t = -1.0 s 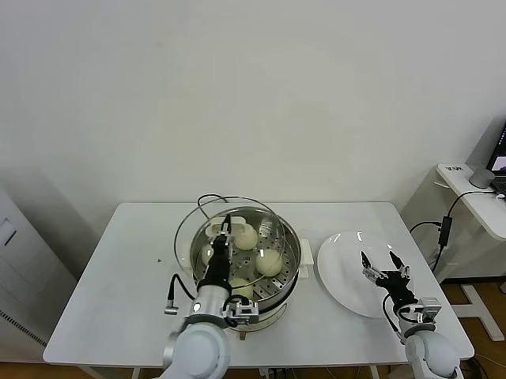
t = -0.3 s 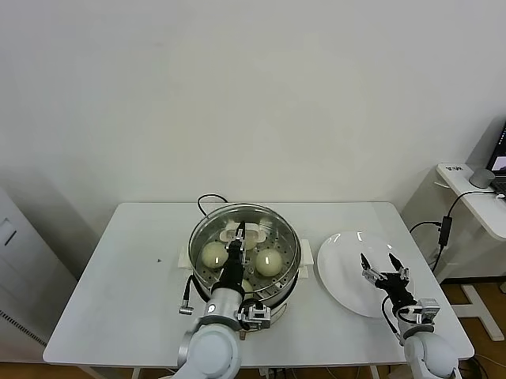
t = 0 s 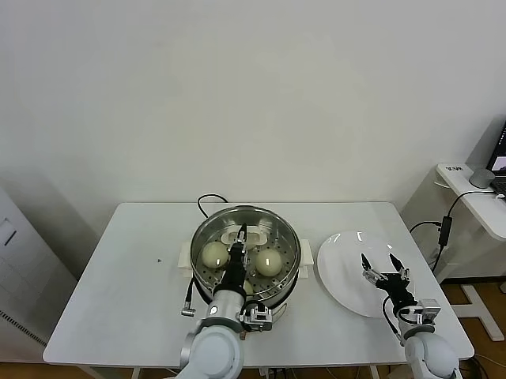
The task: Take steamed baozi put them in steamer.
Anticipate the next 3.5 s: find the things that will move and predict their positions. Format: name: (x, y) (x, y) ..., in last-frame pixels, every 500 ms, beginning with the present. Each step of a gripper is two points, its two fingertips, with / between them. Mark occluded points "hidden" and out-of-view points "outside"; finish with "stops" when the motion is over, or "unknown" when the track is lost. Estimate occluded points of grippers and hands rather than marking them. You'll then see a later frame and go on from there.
robot's left gripper: (251, 213)/(251, 215) (253, 217)/(253, 218) (252, 220)/(252, 221) (246, 219)/(253, 236) (210, 189)/(241, 214) (140, 202)/(173, 208) (131, 232)/(161, 232) (127, 240)/(157, 240)
robot's right gripper: (405, 245)/(377, 244) (405, 248)/(378, 246) (407, 249)/(379, 247) (406, 250)/(379, 248) (405, 247)/(377, 245) (419, 244)/(390, 242) (426, 247)/(395, 245) (424, 251)/(394, 249)

